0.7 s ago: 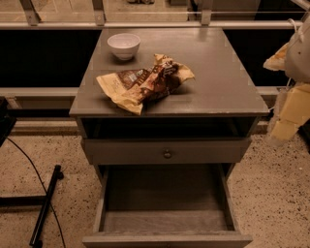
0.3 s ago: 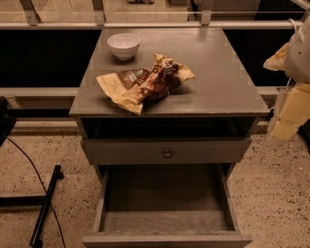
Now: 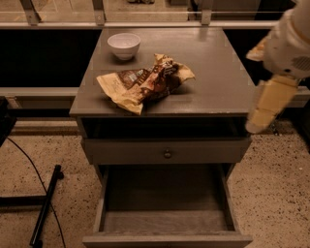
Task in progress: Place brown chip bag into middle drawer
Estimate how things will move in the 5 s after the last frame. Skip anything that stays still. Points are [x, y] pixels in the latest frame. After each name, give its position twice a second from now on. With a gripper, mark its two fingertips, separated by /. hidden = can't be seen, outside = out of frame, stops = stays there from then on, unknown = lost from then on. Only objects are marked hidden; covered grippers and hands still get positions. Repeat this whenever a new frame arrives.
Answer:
brown chip bag: [145, 84] [145, 84] [145, 84] [145, 84] [145, 84] [145, 84] [145, 85] [145, 84] [157, 77] [177, 76] [189, 88]
robot gripper: [252, 129]/[248, 56] [215, 94]/[206, 27] [189, 77]/[178, 15] [175, 71]/[164, 14] [173, 73]/[162, 18] [173, 82]/[156, 39] [166, 79]/[156, 57] [161, 74]/[157, 68] [172, 66]/[169, 61] [192, 66]/[189, 60] [203, 79]/[201, 73]

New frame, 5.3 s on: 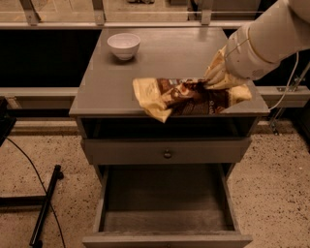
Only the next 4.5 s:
brown chip bag: [192, 96] [190, 109] [192, 130] [198, 164] [199, 180] [197, 187] [191, 192] [187, 194] [184, 197] [183, 199]
robot gripper: [206, 87]/[203, 81] [205, 102]/[202, 96] [209, 130]/[207, 124] [212, 163]/[210, 157] [212, 179]/[210, 173] [209, 186]/[208, 180] [202, 192]/[201, 187] [197, 194]/[196, 190] [194, 197]/[193, 193] [193, 199]/[193, 195]

